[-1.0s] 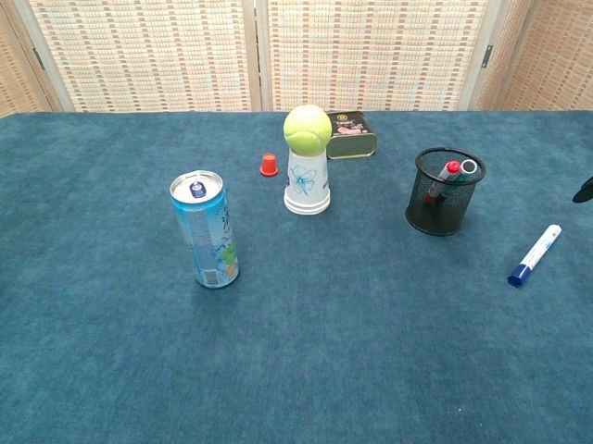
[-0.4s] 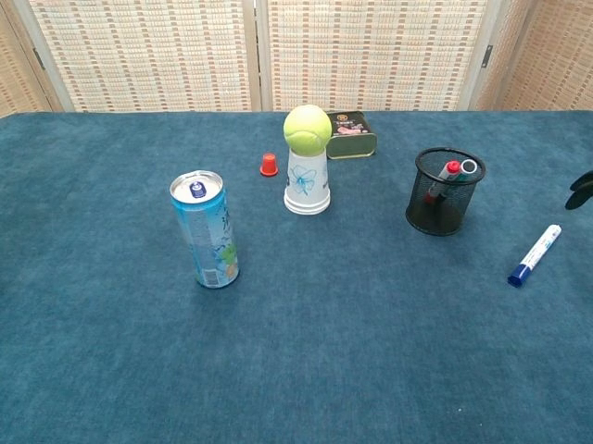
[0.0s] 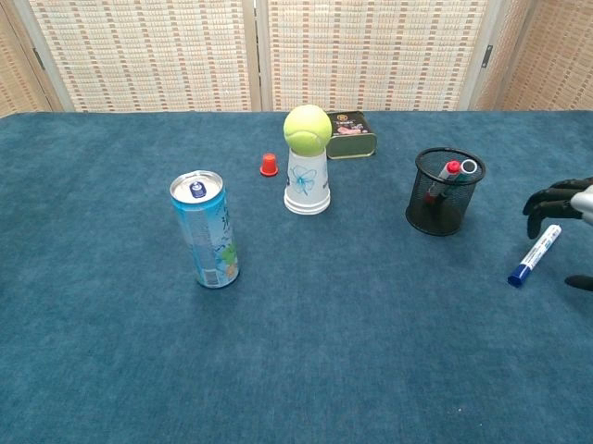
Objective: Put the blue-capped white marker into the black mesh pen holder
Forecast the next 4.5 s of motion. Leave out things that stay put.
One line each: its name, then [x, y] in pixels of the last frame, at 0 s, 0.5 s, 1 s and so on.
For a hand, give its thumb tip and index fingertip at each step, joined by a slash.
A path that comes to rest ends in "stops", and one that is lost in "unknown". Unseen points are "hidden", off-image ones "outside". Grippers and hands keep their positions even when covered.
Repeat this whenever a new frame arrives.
blue-capped white marker: [535, 255] [535, 255] [530, 253] [536, 258] [513, 235] [488, 154] [468, 111] [463, 128] [457, 162] [449, 182]
five-fingered robot hand: [567, 280]/[533, 236] [535, 278]/[509, 244] [524, 268]/[517, 257] [521, 272]/[524, 257] [498, 245]/[501, 223] [475, 156]/[480, 130] [456, 108]/[464, 91] [453, 123]/[459, 107] [466, 152]/[459, 109] [485, 163]/[462, 83]

